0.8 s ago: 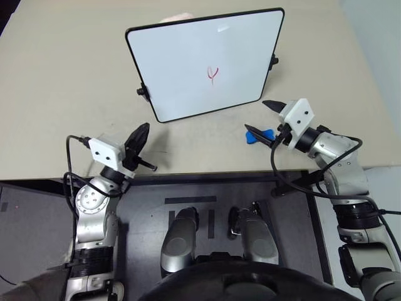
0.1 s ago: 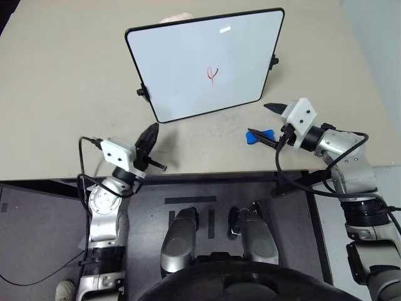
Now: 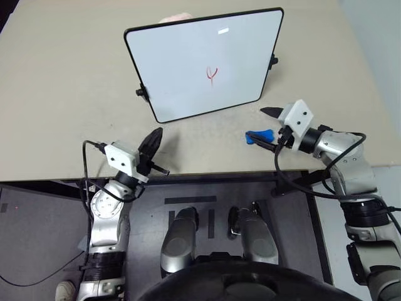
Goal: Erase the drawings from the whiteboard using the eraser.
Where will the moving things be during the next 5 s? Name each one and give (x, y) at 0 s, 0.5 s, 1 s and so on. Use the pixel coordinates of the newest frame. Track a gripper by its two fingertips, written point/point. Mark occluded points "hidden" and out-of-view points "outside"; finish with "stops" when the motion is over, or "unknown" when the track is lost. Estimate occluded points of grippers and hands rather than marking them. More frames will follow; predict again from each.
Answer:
blue bone-shaped eraser: (260, 136) (260, 136) (259, 137) (256, 138) (256, 138) (258, 136) (259, 135) (258, 131) (247, 100) (235, 90) (222, 80)
left gripper: (160, 127)/(162, 129) (165, 126)/(167, 128) (168, 125)/(170, 127) (168, 125)/(170, 127) (168, 124)/(170, 126) stops
right gripper: (245, 132)/(259, 110) (250, 140)/(261, 118) (255, 140)/(260, 127) (256, 136)/(259, 130) (254, 139)/(260, 125) (254, 139)/(260, 124) (253, 142)/(257, 128) (252, 135)/(255, 126) (242, 103)/(246, 97) (231, 93)/(234, 85) (219, 83)/(222, 74)

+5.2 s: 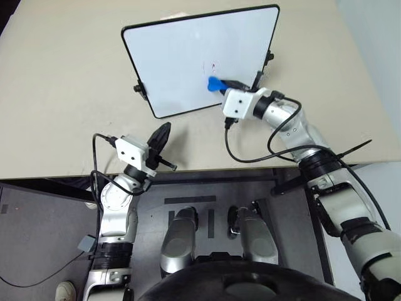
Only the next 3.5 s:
blue bone-shaped eraser: (221, 86) (222, 81) (222, 64) (218, 81) (213, 67) (235, 102) (259, 125) (262, 132)
right gripper: (218, 88)/(221, 80) (219, 84)/(222, 75) (219, 67)/(223, 58) (215, 83)/(219, 74) (210, 70)/(213, 60) (231, 105)/(234, 96) (251, 129)/(258, 114) (249, 137)/(261, 111)

